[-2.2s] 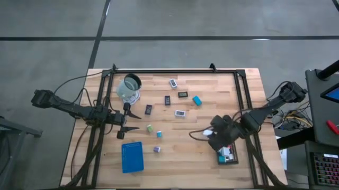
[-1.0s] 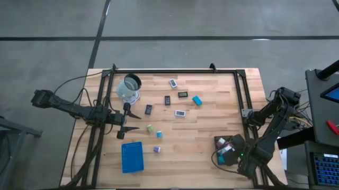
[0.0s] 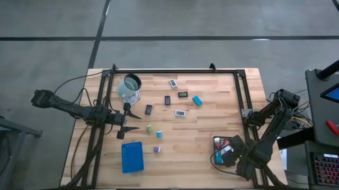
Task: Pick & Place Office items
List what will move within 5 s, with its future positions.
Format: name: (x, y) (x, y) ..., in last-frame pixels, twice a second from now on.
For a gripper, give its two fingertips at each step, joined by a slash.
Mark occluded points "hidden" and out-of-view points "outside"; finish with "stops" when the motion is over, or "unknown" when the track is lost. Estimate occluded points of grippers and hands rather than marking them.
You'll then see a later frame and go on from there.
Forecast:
robot's right gripper: (228, 153)/(233, 150) (226, 151)/(231, 148) (226, 151)/(231, 148) (226, 152)/(231, 149) (225, 152)/(232, 149) (225, 153)/(232, 148) (225, 150)/(232, 145) (219, 140)/(226, 133) (204, 123)/(211, 116) (189, 122)/(195, 113) (173, 129)/(175, 118)

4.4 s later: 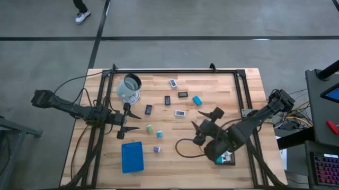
robot's right gripper: (192, 121)/(199, 112) (176, 127)/(178, 117) (172, 130)/(172, 119) (172, 131)/(170, 121) (167, 129)/(165, 120) (162, 132)/(160, 123) (160, 135)/(158, 126) (159, 137)/(158, 128) stops

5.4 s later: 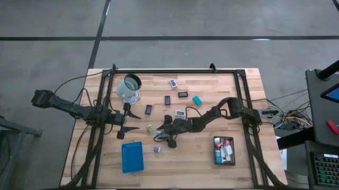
light blue thread spool: (159, 135) (159, 135) (161, 131) (167, 125) (183, 120) (199, 122) hidden hidden hidden hidden hidden
robot's right gripper: (157, 137)/(157, 130) (157, 137)/(157, 129) (158, 136)/(157, 128) (165, 128)/(164, 119) (180, 124)/(180, 115) (199, 127)/(202, 120) (216, 137)/(221, 132) (223, 146)/(229, 142) (221, 150)/(228, 144) (221, 149)/(227, 143) (221, 148)/(228, 141)

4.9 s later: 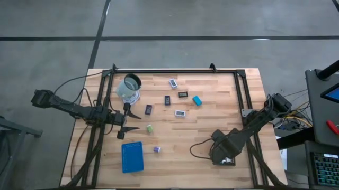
robot's right gripper: (221, 148)/(228, 141) (220, 148)/(227, 141) (216, 142)/(223, 134) (199, 127)/(205, 118) (184, 135)/(188, 125) (171, 139)/(171, 128) (165, 146)/(162, 136) (162, 152)/(160, 142) (161, 152)/(158, 142) (159, 153)/(156, 143) (158, 154)/(155, 145)

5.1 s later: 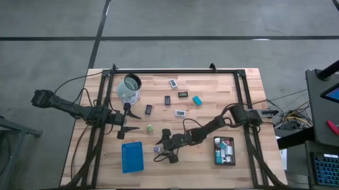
robot's right gripper: (158, 155)/(156, 145) (157, 155)/(155, 145) (157, 154)/(155, 146) (157, 153)/(156, 148) (157, 152)/(156, 148) (157, 152)/(156, 148) (160, 149)/(159, 145) (172, 142)/(171, 137) (191, 143)/(192, 138) (214, 148)/(217, 145) (223, 154)/(227, 152)

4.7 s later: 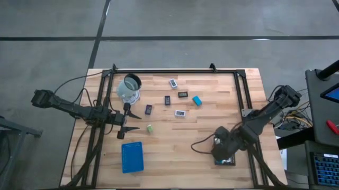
robot's right gripper: (220, 151)/(223, 147) (225, 158)/(229, 155) (226, 159)/(231, 157) (225, 159)/(232, 156) (225, 159)/(233, 155) (217, 145)/(224, 140) (201, 130)/(207, 122) (188, 126)/(193, 118) (174, 128)/(175, 119) (161, 130)/(162, 121) (154, 133)/(155, 124)

